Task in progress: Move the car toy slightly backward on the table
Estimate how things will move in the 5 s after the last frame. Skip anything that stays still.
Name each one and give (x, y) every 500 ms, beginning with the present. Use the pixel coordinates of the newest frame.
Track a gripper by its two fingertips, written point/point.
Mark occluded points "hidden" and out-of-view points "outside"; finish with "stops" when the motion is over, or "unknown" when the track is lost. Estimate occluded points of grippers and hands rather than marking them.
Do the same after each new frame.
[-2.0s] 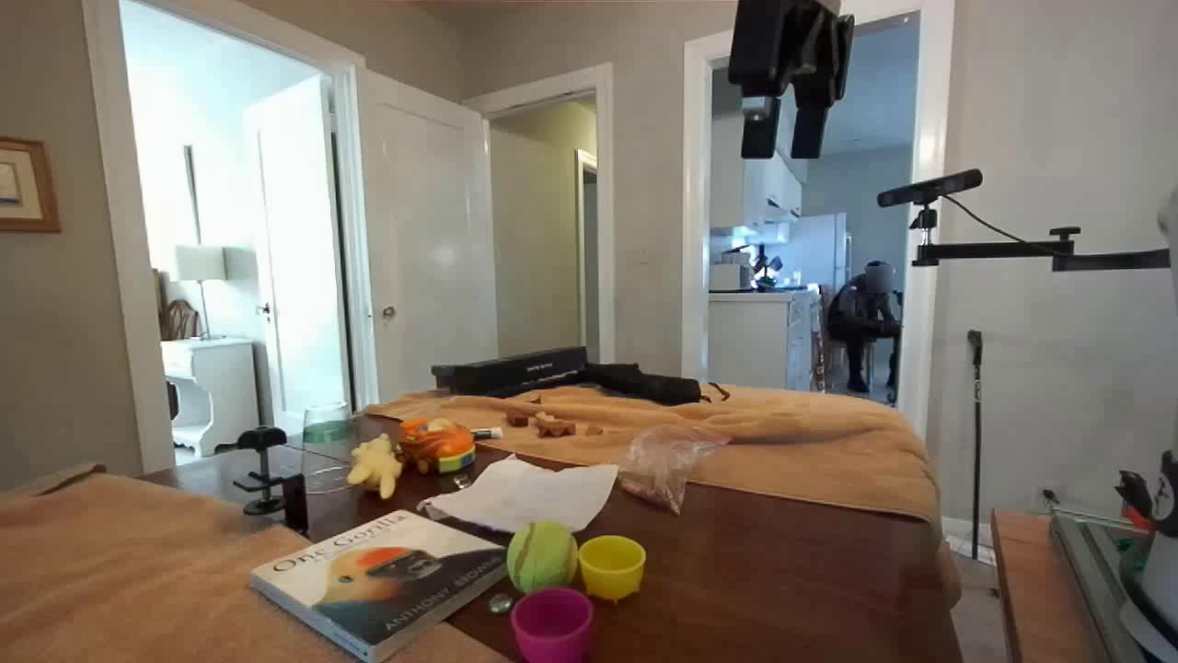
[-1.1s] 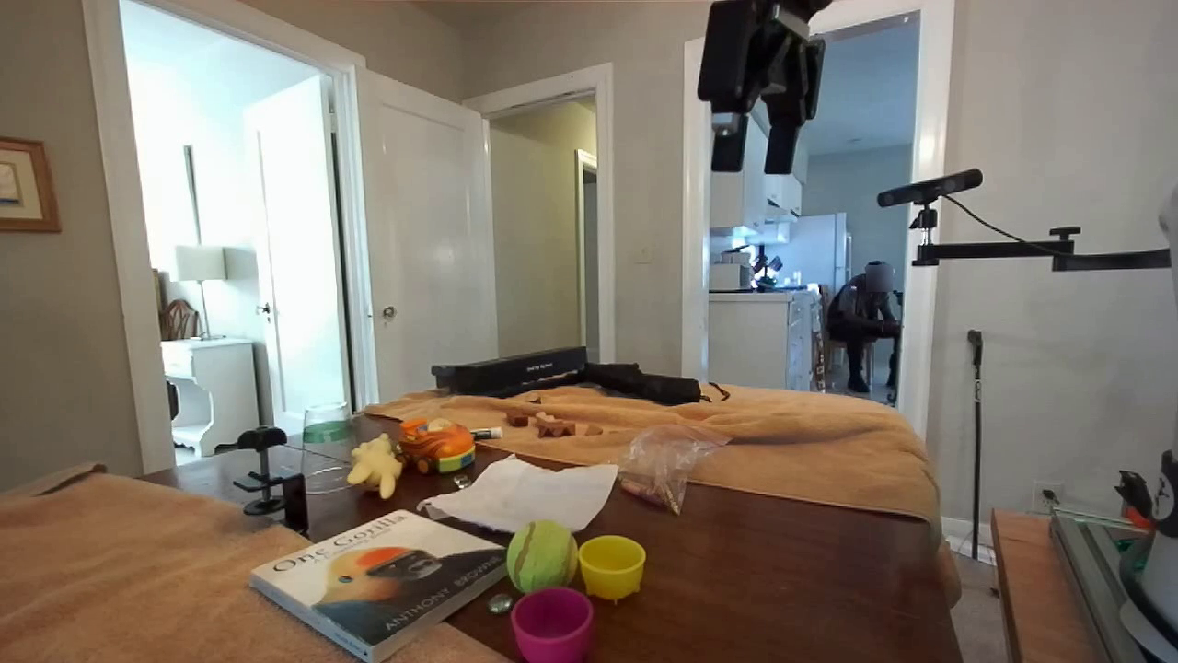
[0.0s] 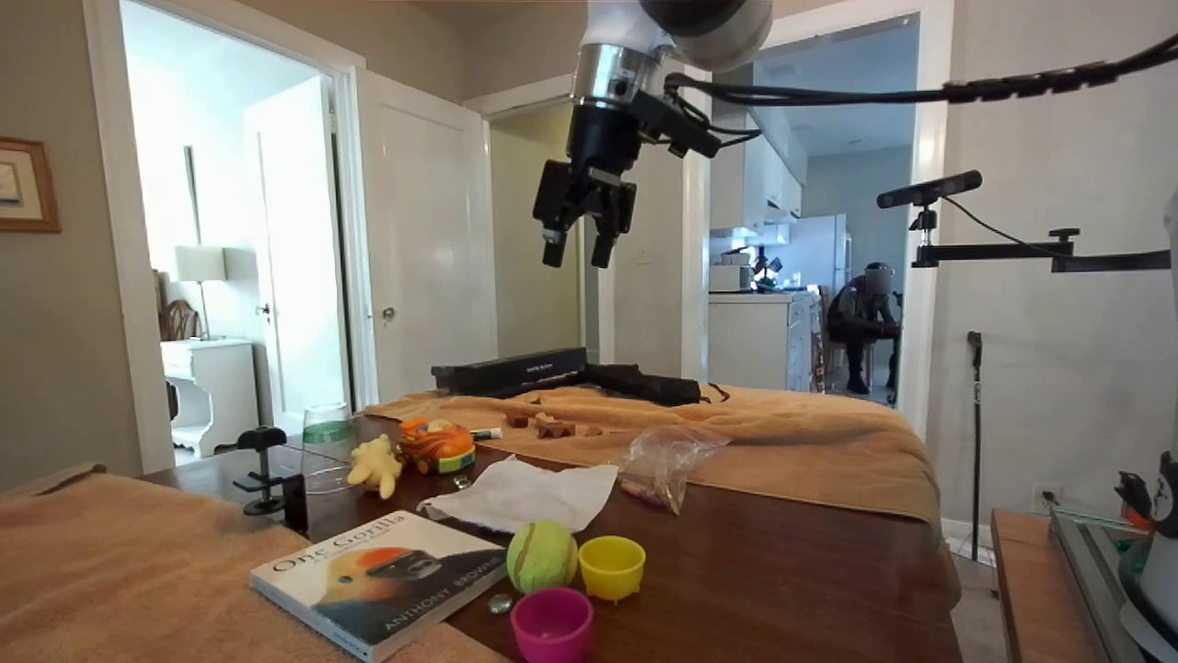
gripper: (597, 266)/(553, 265) (560, 276)/(514, 274) (556, 280)/(509, 279) (551, 324)/(506, 328) (530, 358)/(490, 366) (503, 383)/(464, 393) (483, 399)/(443, 410) (469, 405)/(427, 416) (463, 415)/(422, 426) stops

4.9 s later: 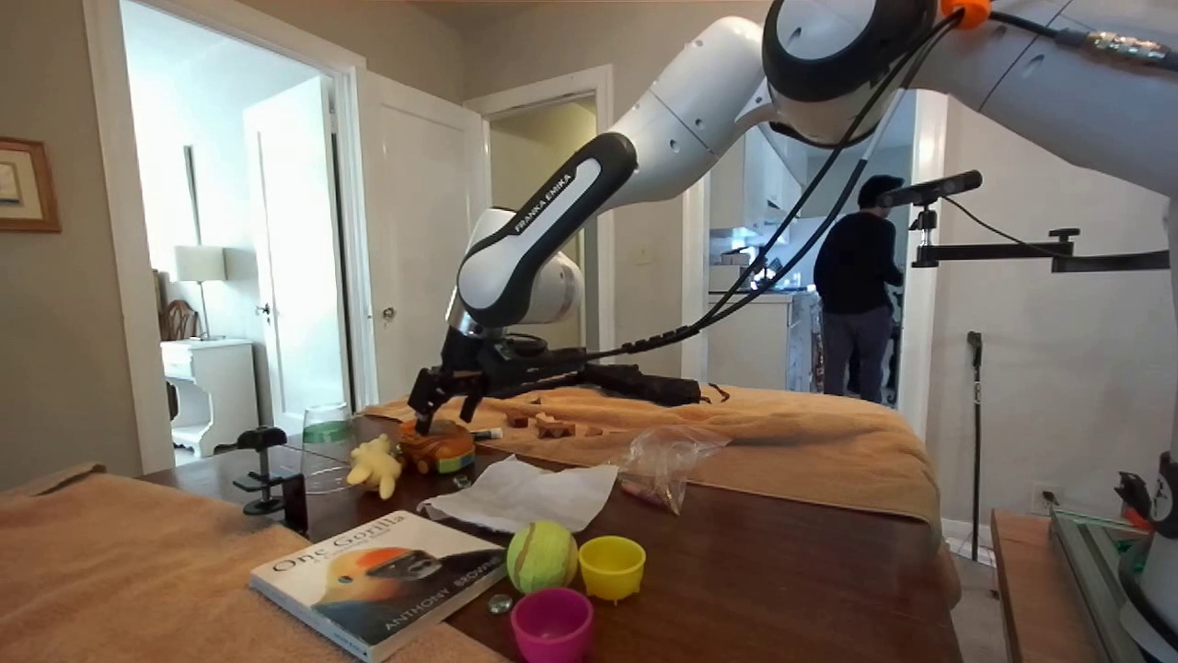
orange toy car: (438, 446) (438, 446) (439, 446) (439, 446) (446, 435) (464, 406) (480, 391) (497, 393) (516, 394) (536, 395) (548, 395)
gripper: (463, 420)/(423, 432) (461, 421)/(420, 434) (461, 428)/(421, 442) (457, 432)/(423, 445) (463, 419)/(427, 431) (487, 393)/(443, 397) (512, 386)/(462, 382) (512, 384)/(462, 377) (526, 369)/(482, 355) (557, 373)/(512, 360) (582, 392)/(533, 384)

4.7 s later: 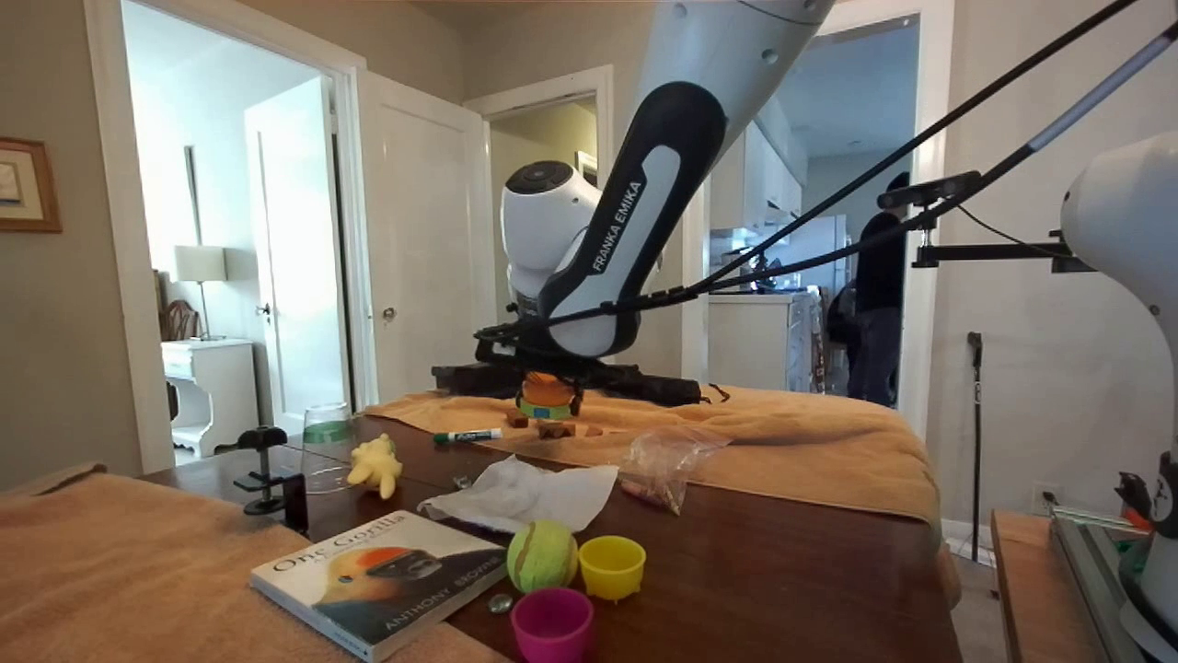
orange toy car: (545, 396) (551, 394) (558, 391) (563, 399) (572, 410) (586, 417) (583, 418) (577, 417) (576, 426) (576, 438) (573, 451)
gripper: (572, 385)/(524, 376) (590, 394)/(540, 386) (586, 386)/(541, 371) (583, 393)/(542, 374) (586, 402)/(546, 382) (600, 415)/(570, 392) (585, 413)/(575, 389) (571, 407)/(576, 387) (568, 417)/(580, 400) (570, 428)/(583, 410) (568, 443)/(581, 423)

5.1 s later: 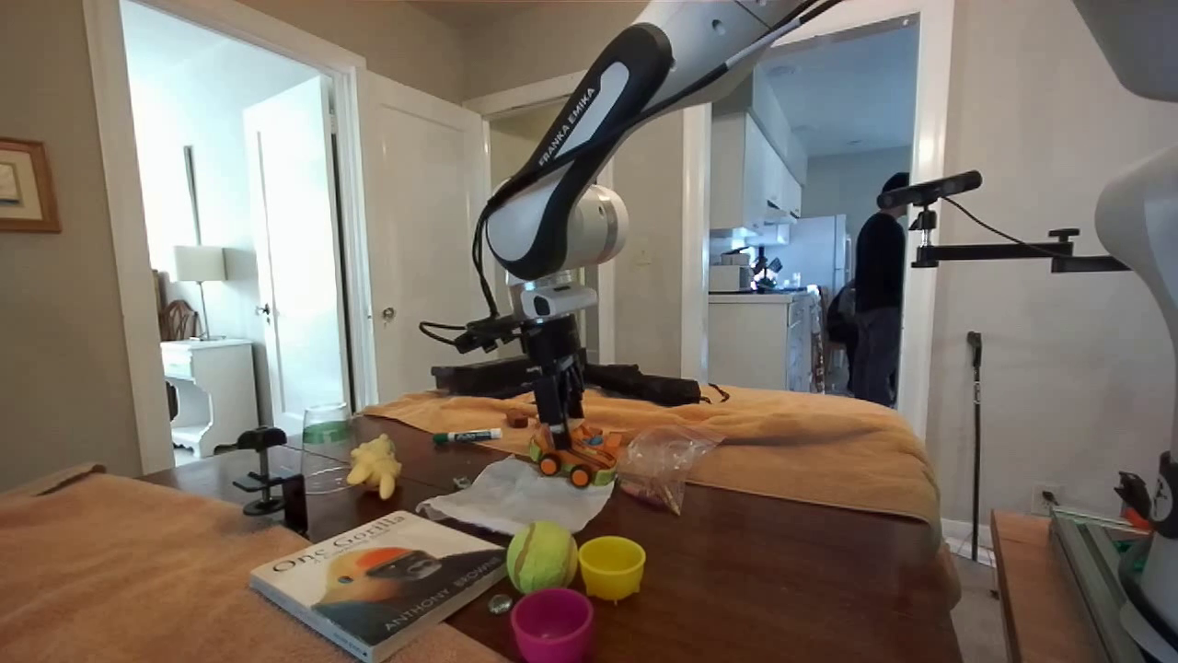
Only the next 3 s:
gripper: (565, 446)/(578, 426) (545, 466)/(558, 446) (540, 461)/(549, 436) (570, 425)/(563, 400) (611, 389)/(573, 374) (668, 353)/(604, 357) (707, 329)/(630, 347)

